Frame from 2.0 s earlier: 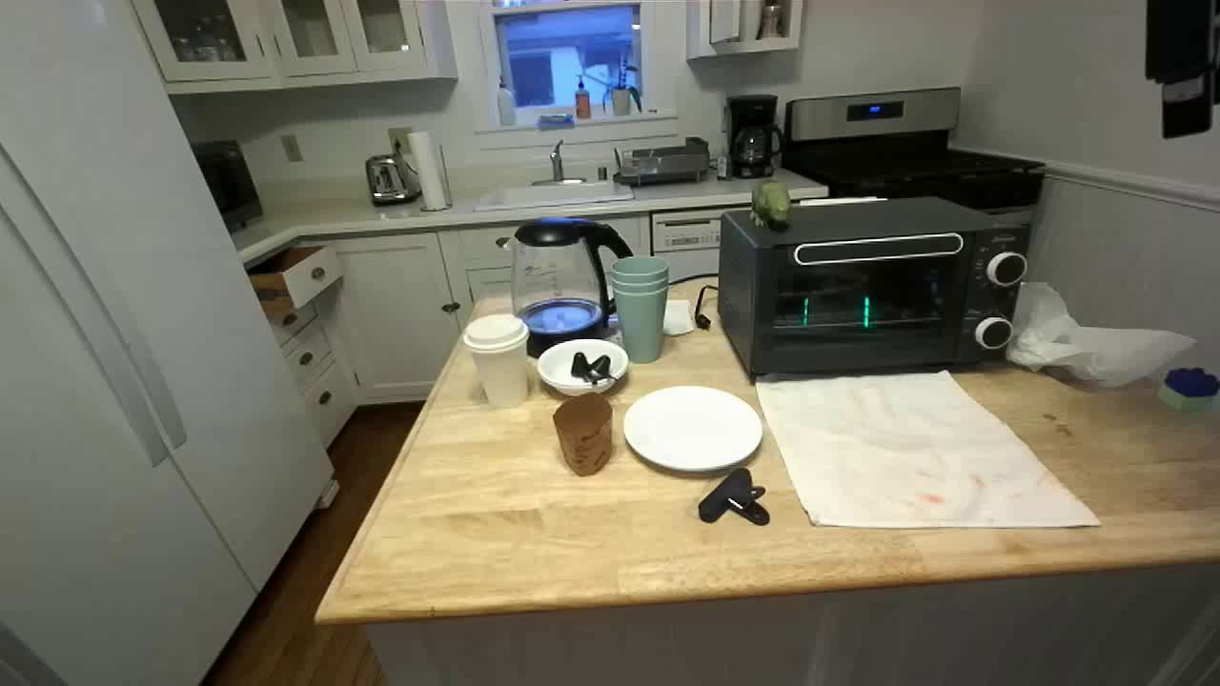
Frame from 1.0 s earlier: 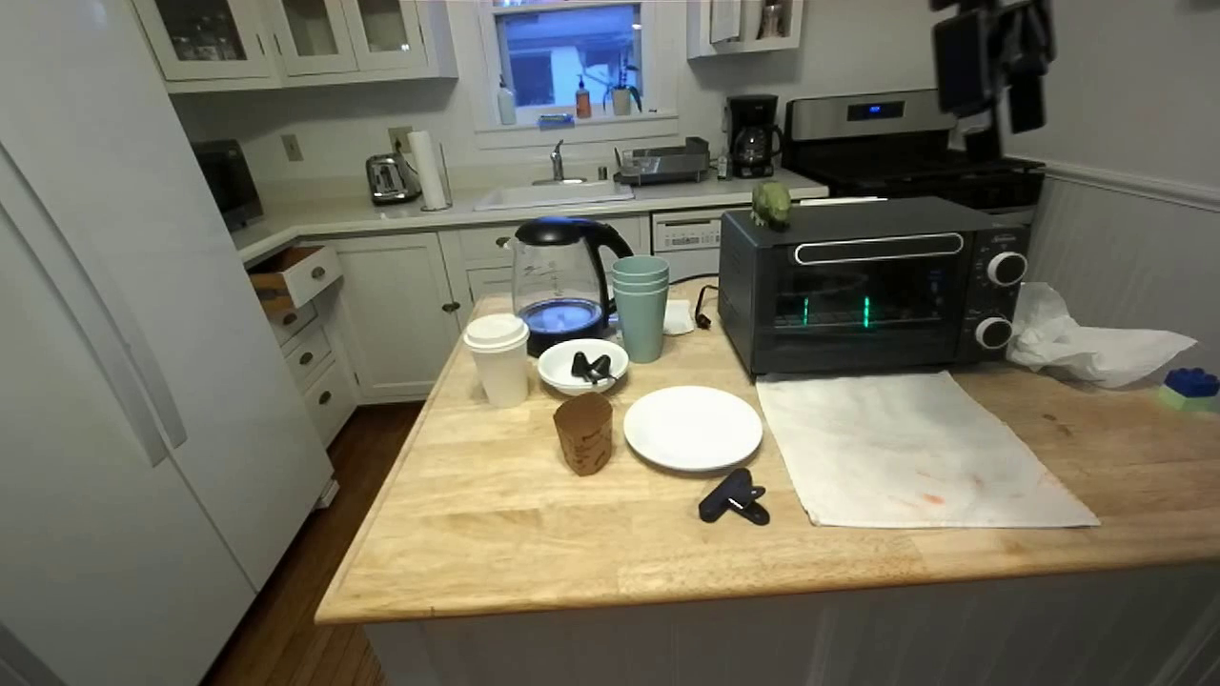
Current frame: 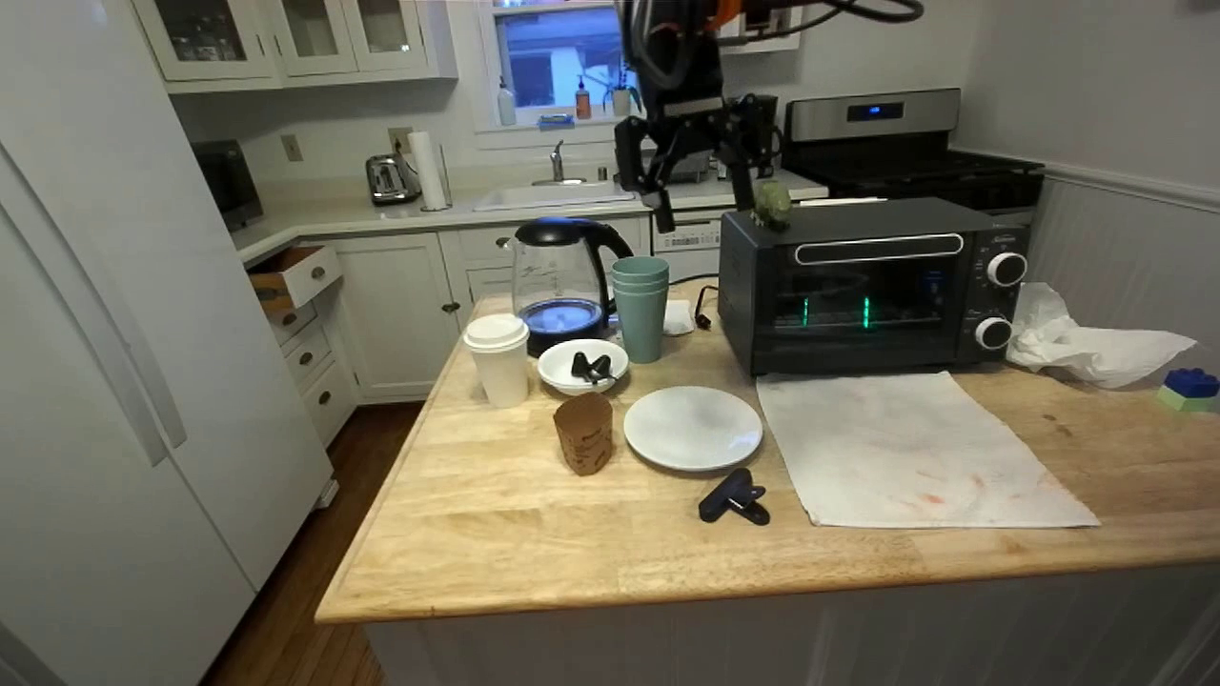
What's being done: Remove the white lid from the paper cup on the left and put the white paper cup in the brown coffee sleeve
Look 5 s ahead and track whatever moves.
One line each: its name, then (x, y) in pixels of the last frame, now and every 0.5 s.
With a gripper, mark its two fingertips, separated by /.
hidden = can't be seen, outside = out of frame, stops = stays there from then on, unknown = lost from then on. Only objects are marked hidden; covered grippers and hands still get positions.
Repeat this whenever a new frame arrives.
gripper: (749, 208)/(676, 230) (662, 236)/(584, 246) (635, 253)/(560, 261) (629, 262)/(554, 269) (563, 323)/(493, 322) (544, 316)/(478, 318) (527, 316)/(462, 321) (527, 320)/(464, 326) (526, 320)/(463, 325) (525, 318)/(471, 323) (515, 315)/(479, 319)

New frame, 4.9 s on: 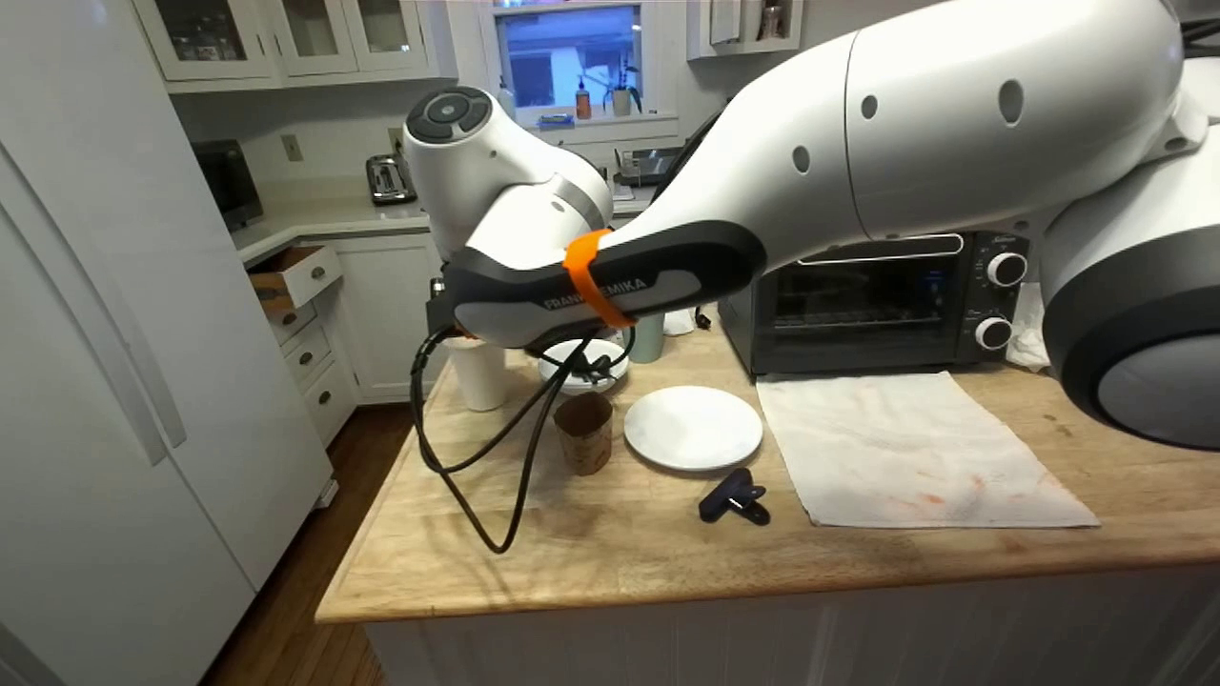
white plastic lid: hidden hidden hidden (531, 280) (578, 275) (627, 301) (671, 333) (695, 375) (700, 383) stops
gripper: (517, 315)/(474, 320) (521, 309)/(486, 314) (523, 312)/(489, 316) (551, 282)/(513, 288) (607, 278)/(570, 282) (653, 301)/(619, 300) (697, 330)/(668, 327) (723, 368)/(686, 365) (696, 337)/(653, 330) (621, 277)/(571, 265) (549, 300)/(490, 284)

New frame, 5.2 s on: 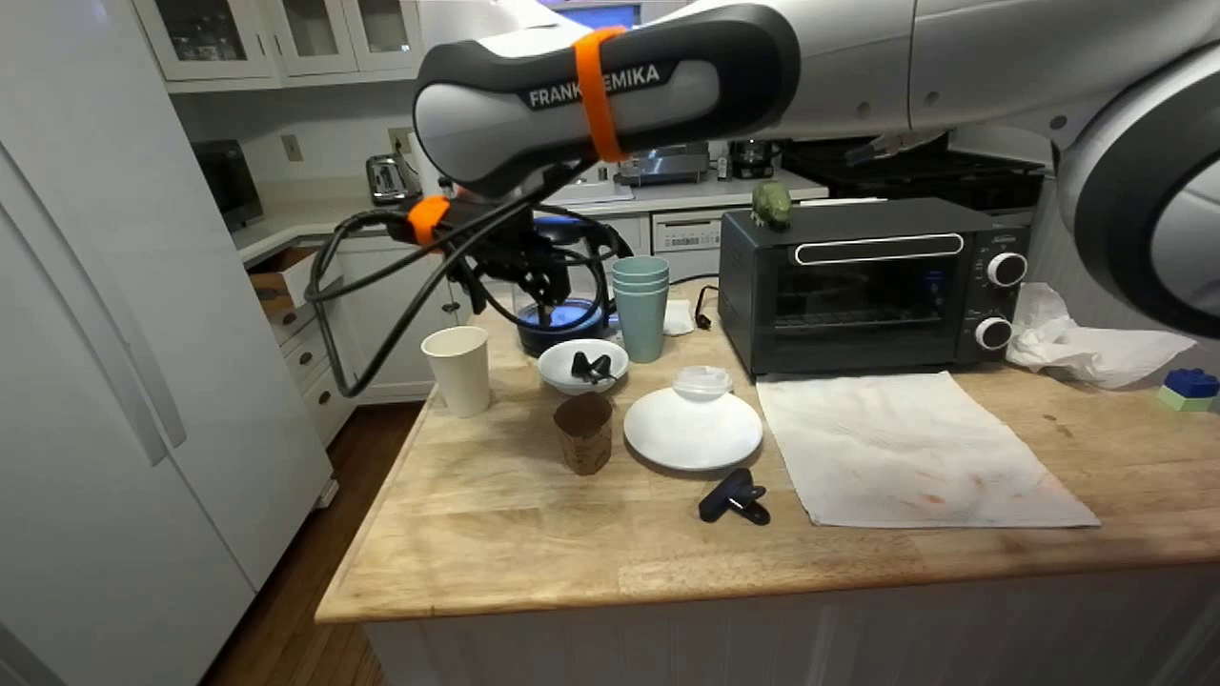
gripper: (545, 322)/(485, 307) (537, 352)/(478, 336) (536, 355)/(479, 339) (534, 358)/(480, 341) (526, 363)/(478, 344) (526, 361)/(485, 344) (523, 360)/(488, 346) (518, 356)/(488, 343) (515, 354)/(489, 343) (509, 352)/(494, 346) (499, 344)/(497, 344)

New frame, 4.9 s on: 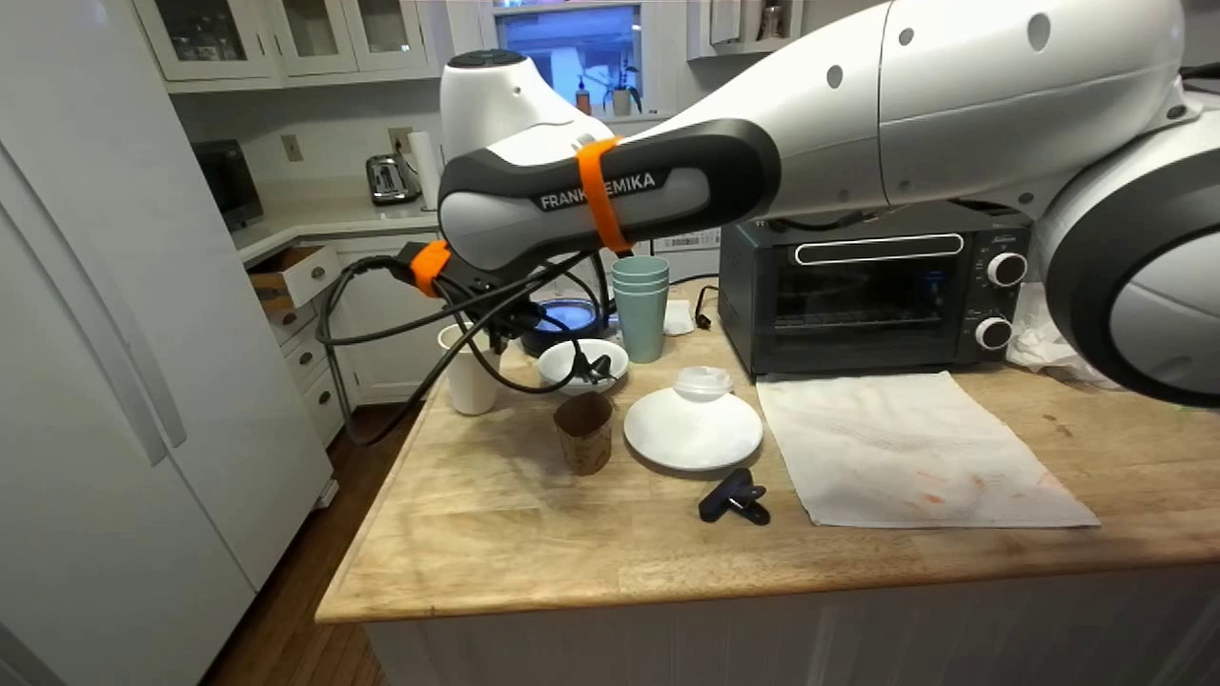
white paper cup: (469, 366) (478, 334) (488, 303) (492, 294) (501, 297) (526, 285) (523, 286) (552, 307) (585, 330) (582, 346) (583, 362)
gripper: (501, 347)/(499, 346) (507, 309)/(505, 308) (520, 265)/(518, 265) (526, 250)/(523, 251) (534, 251)/(532, 252) (553, 239)/(551, 239) (555, 233)/(553, 234) (580, 257)/(578, 257) (605, 282)/(603, 282) (601, 298)/(599, 298) (602, 314)/(600, 315)

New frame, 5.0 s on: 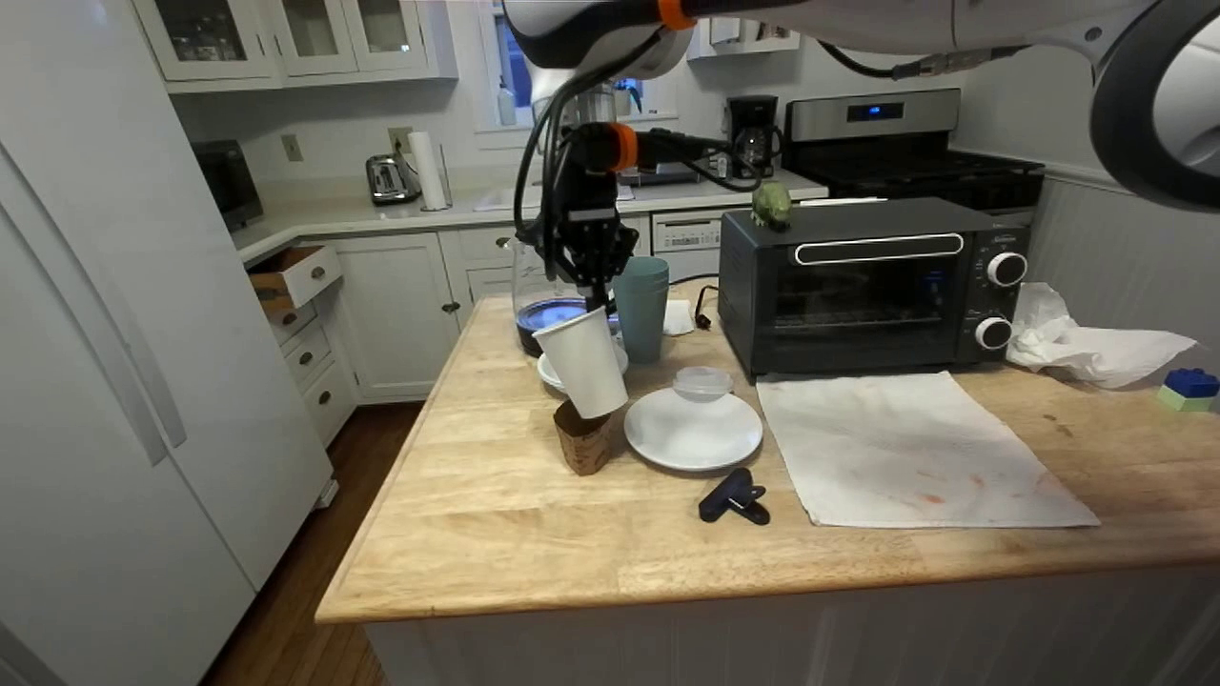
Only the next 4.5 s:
white paper cup: (583, 362) (574, 365) (564, 371) (562, 378) (560, 386) (562, 394) (570, 398) (581, 398) stops
gripper: (602, 314)/(600, 315) (594, 316)/(592, 316) (585, 322)/(583, 323) (581, 330)/(579, 330) (574, 336)/(572, 336) (576, 341)/(575, 342) (583, 354)/(579, 356) (597, 335)/(572, 348) (624, 271)/(573, 283) (655, 152)/(585, 161)

